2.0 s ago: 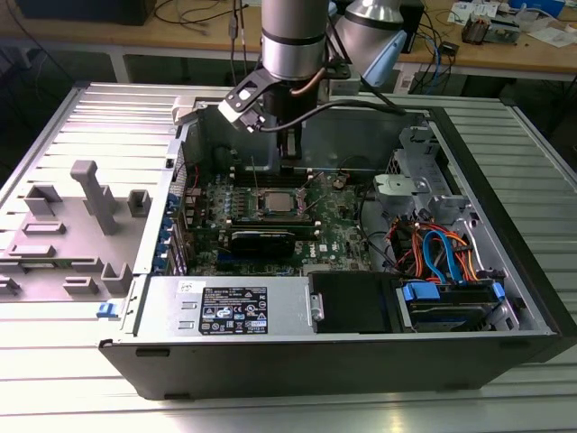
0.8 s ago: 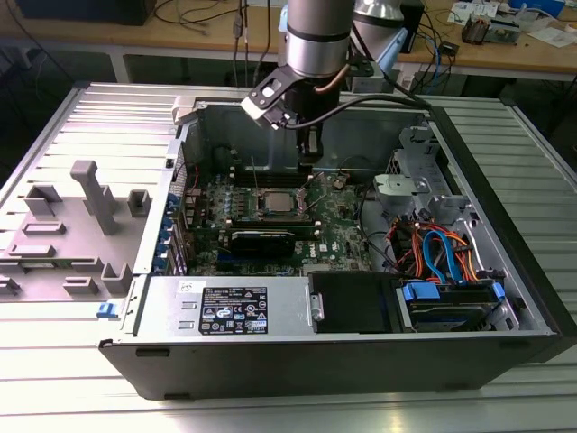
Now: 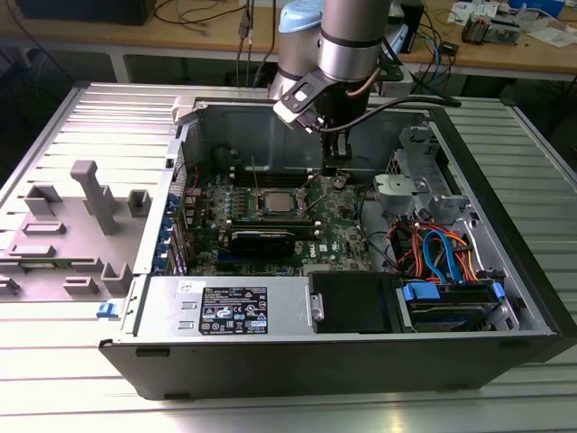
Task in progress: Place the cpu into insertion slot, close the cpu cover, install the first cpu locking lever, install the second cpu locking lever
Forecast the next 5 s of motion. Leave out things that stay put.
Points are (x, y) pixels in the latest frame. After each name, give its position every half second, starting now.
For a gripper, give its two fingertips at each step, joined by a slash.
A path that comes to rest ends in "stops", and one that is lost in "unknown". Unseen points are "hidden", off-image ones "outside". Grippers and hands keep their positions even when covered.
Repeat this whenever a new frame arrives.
gripper: (328, 174)/(328, 174) (328, 174)/(328, 174) (333, 175)/(333, 174) (338, 177)/(338, 177) (338, 183)/(338, 183) (337, 186)/(337, 186) (336, 186)/(336, 186) (334, 186)/(334, 186) stops

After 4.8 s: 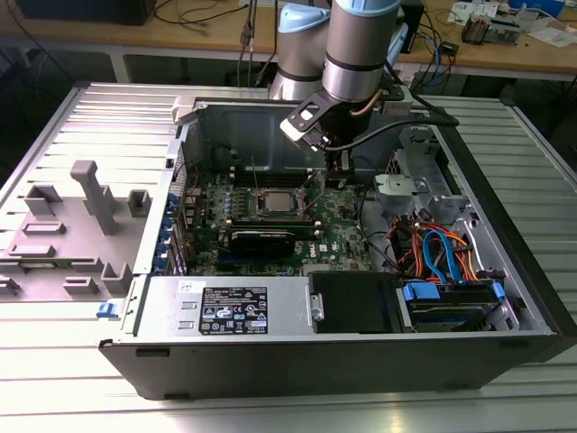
gripper: (330, 186)/(330, 186) (330, 186)/(330, 186) (328, 186)/(328, 186) (326, 186)/(326, 186) (326, 186)/(326, 186) (326, 186)/(326, 186) (323, 186)/(323, 186) (322, 186)/(322, 186) (319, 186)/(319, 185) stops

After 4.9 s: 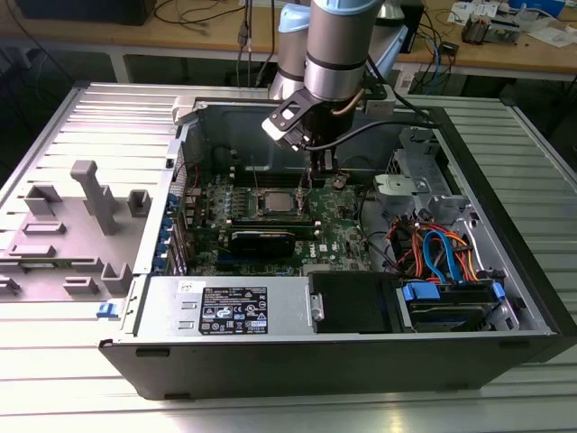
metal cpu cover: (303, 189) (302, 189) (301, 189) (300, 189) (294, 192) (288, 196) (282, 200) stops
gripper: (316, 186)/(316, 185) (315, 186)/(315, 185) (313, 186)/(313, 185) (312, 186)/(312, 185) (311, 186)/(311, 185) (310, 186)/(310, 185) (308, 186)/(308, 185) (307, 186)/(307, 185) stops

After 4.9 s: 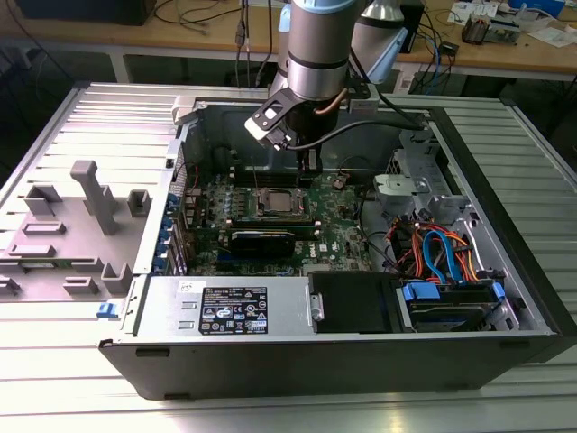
thin metal cpu locking lever: (298, 198) (297, 199) (295, 199) (294, 199) (292, 200) (289, 201) (288, 202) (287, 203) stops
gripper: (303, 185)/(303, 185) (303, 185)/(303, 185) (299, 186)/(299, 185) (292, 186)/(292, 186) (286, 186)/(286, 186) (282, 190)/(282, 189) (278, 193)/(278, 193) stops

